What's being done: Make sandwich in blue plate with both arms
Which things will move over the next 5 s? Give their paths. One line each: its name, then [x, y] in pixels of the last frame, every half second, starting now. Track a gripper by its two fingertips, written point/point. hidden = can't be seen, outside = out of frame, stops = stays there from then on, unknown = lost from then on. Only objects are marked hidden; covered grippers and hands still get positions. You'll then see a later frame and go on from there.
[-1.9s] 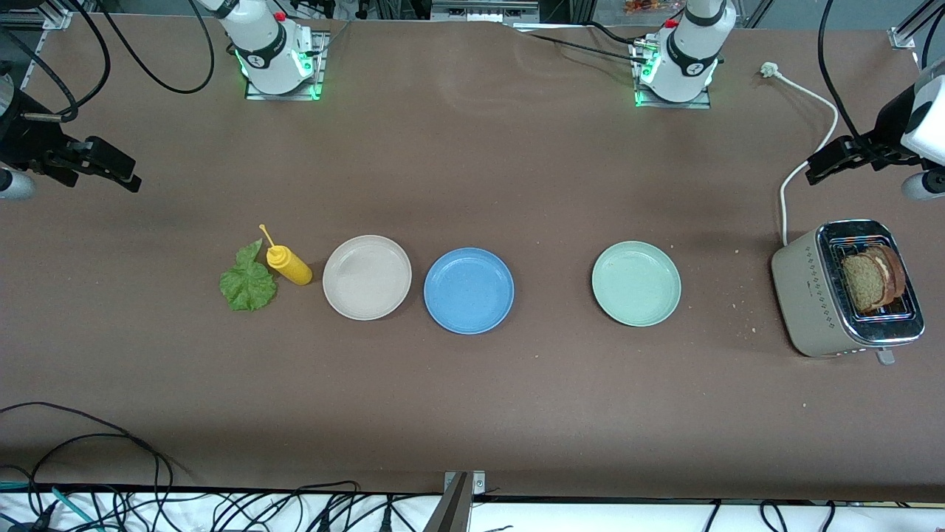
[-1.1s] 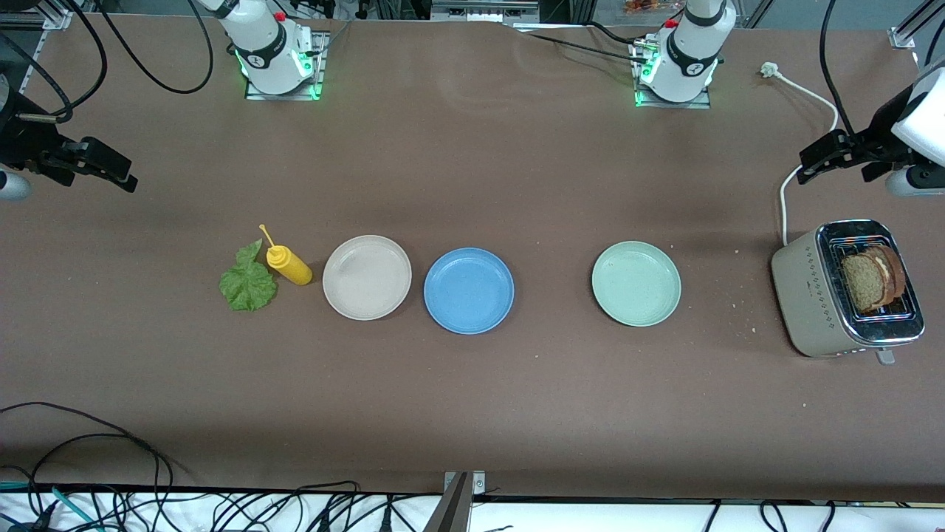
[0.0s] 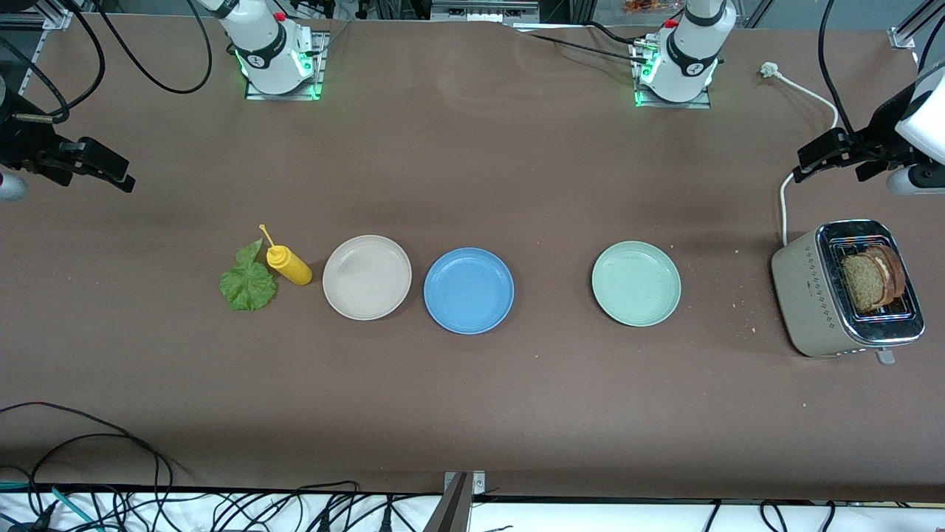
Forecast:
robot's left gripper: [797, 176]/[856, 175] [801, 176]/[860, 175] [801, 176]/[860, 175] [803, 177]/[861, 175] [805, 177]/[863, 175] [805, 177]/[863, 175] [805, 177]/[863, 175] [805, 177]/[863, 175] [805, 177]/[863, 175] [805, 177]/[863, 175] [800, 211]/[856, 206]

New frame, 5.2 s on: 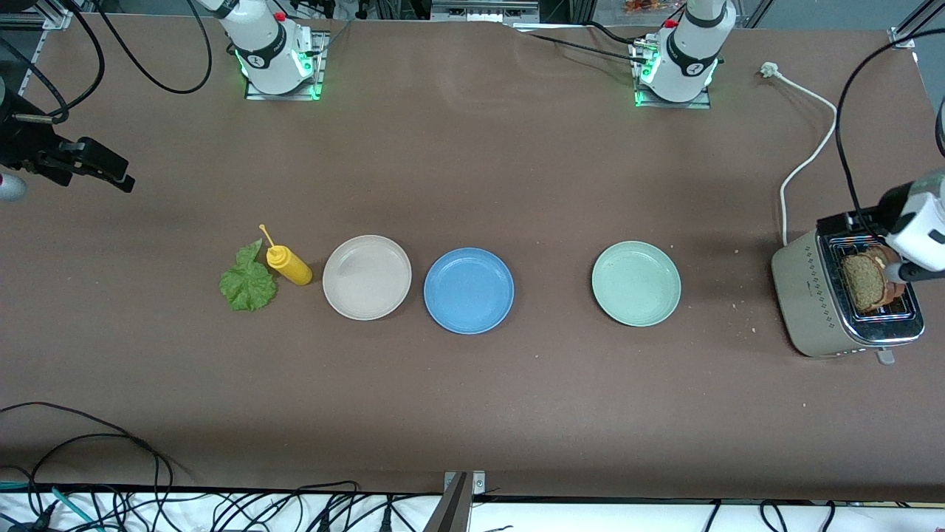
bread slice: [864, 282] [864, 282] [864, 282] [864, 282] [864, 282] [864, 282] [864, 282] [864, 281] [866, 278] [854, 275] [822, 271]
robot's left gripper: [819, 228]/[875, 220] [849, 271]/[902, 264] [835, 282]/[885, 277] [842, 282]/[893, 277] [849, 280]/[899, 275] [843, 281]/[893, 277] [838, 282]/[887, 278] [842, 282]/[876, 279] [857, 279]/[864, 278] [889, 261]/[895, 261] [904, 233]/[910, 233]

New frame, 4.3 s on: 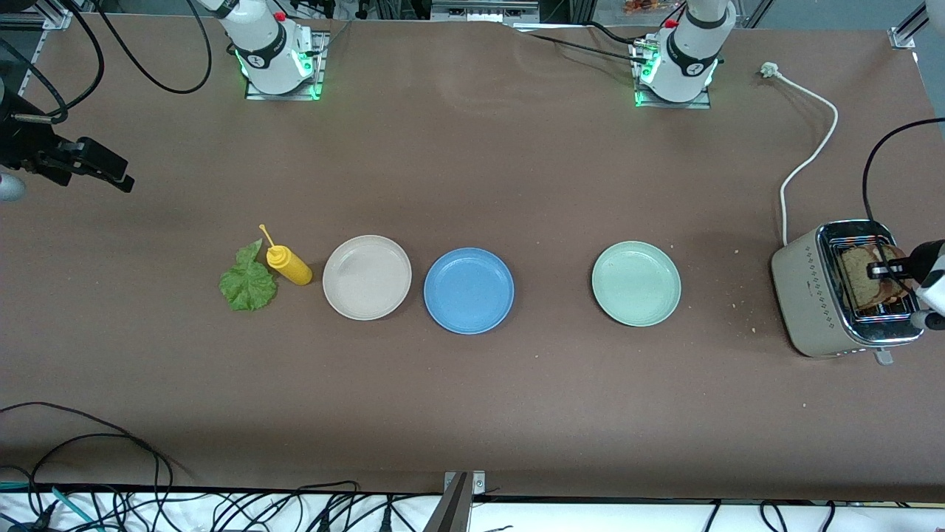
bread slice: [867, 276] [835, 272] [803, 269] [771, 265] [664, 270] [553, 276] [464, 280] [451, 281] [453, 282] [461, 287] [470, 289]
robot's left gripper: [872, 271]/[877, 271] [903, 241]/[909, 241] [901, 234]/[907, 235] [795, 250]/[800, 250] [638, 253]/[642, 254] [512, 268]/[515, 268] [473, 272]/[476, 271] [456, 272]/[460, 272] [460, 274]/[463, 274] [466, 285]/[482, 284] [491, 308]/[522, 306]

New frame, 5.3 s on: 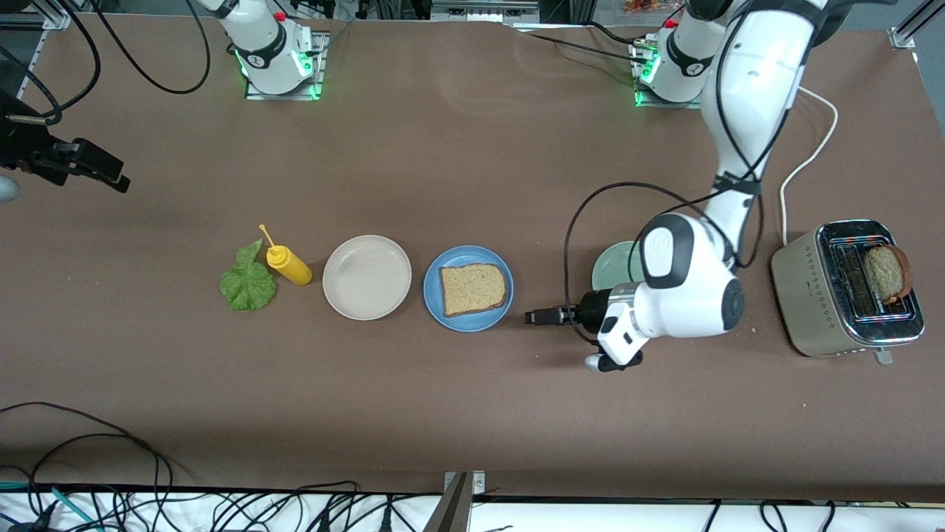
green lettuce leaf: [248, 281] [248, 281] [248, 281] [248, 281] [246, 279] [243, 275] [242, 271] [257, 265] [273, 259] [307, 255] [408, 261]
robot's left gripper: [528, 316]/[559, 314] [657, 281]/[701, 286] [745, 207]/[802, 210] [804, 174]/[866, 171] [815, 173]/[877, 169] [816, 174]/[878, 169] [816, 174]/[878, 169] [816, 175]/[878, 170] [816, 175]/[878, 170] stops
robot's right gripper: [67, 181]/[124, 188] [85, 191]/[141, 197] [124, 221]/[175, 218] [189, 268]/[228, 259] [225, 283]/[260, 272] [221, 283]/[255, 269] [230, 279]/[245, 273] [223, 282]/[230, 279] [212, 279]/[221, 275] [305, 252]/[311, 250] [403, 263]/[409, 264]

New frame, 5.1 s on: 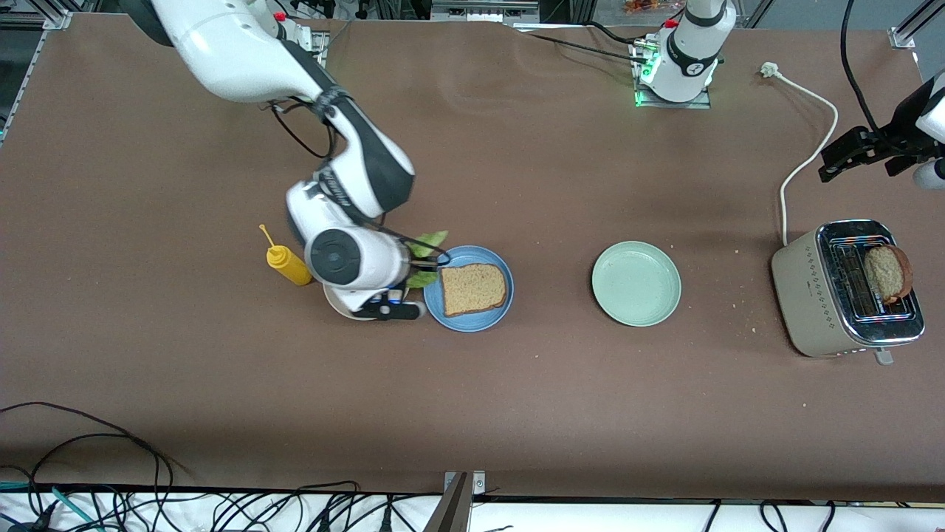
green lettuce leaf: [419, 262] [438, 278] [457, 295] stops
robot's right gripper: [413, 265]/[419, 265] [462, 279]/[469, 279] [445, 281]/[477, 283] [383, 274]/[427, 280] [259, 251]/[312, 253] [171, 231]/[228, 231] [161, 229]/[214, 225] [148, 206]/[200, 203] [148, 204]/[199, 200] [137, 207]/[191, 205] [100, 188]/[158, 189]

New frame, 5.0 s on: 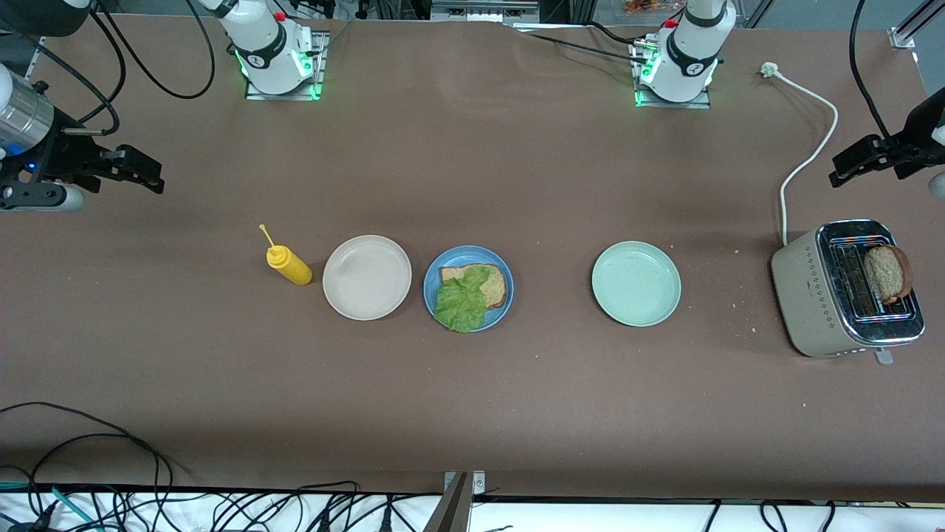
robot's left gripper: [834, 181]/[895, 173] [834, 181]/[895, 173] [834, 181]/[895, 173] [834, 181]/[894, 173] [834, 181]/[894, 173] [834, 181]/[894, 173] [843, 190]/[902, 180] [849, 196]/[908, 186] stops
robot's right gripper: [101, 188]/[159, 189] [101, 188]/[159, 189] [102, 190]/[160, 190] [102, 190]/[160, 190] [102, 190]/[160, 190] [104, 191]/[162, 191] [132, 223]/[176, 203] [184, 261]/[199, 228] [233, 279]/[236, 241] [258, 285]/[256, 247] [272, 286]/[267, 248]

